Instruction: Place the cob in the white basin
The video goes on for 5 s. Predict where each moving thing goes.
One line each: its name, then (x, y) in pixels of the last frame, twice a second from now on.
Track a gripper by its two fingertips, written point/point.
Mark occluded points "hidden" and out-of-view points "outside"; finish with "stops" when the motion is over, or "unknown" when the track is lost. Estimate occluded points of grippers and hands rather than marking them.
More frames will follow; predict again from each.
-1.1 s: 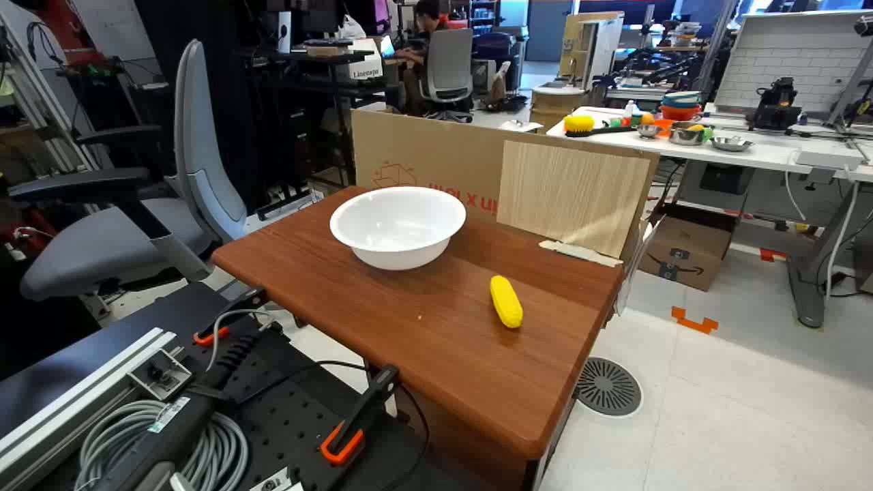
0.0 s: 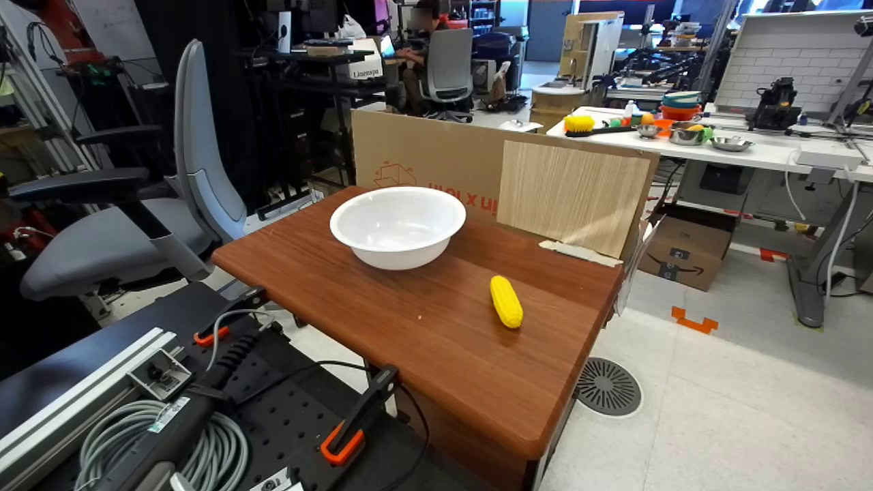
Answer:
gripper: outside outside (510, 47)/(403, 40) (535, 48)/(443, 56) (535, 154)/(449, 156) (568, 212)/(487, 218) (566, 257)/(492, 262) (579, 260)/(505, 266) (550, 257)/(483, 265) (531, 276)/(465, 282) (528, 300)/(460, 302)

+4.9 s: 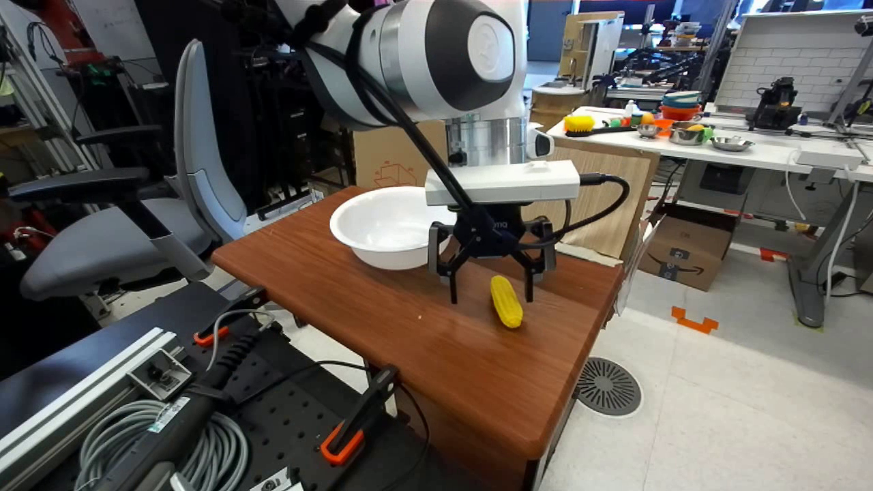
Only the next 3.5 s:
yellow corn cob: (506, 301) (512, 303) (522, 306) (519, 292) (469, 238) (410, 203) (408, 224) (406, 235)
gripper: (526, 299)/(458, 301) (559, 292)/(493, 291) (545, 311)/(514, 309) (538, 309)/(515, 307) (481, 222)/(459, 224) (415, 204)/(395, 209) (429, 234)/(393, 240) (445, 211)/(390, 221)

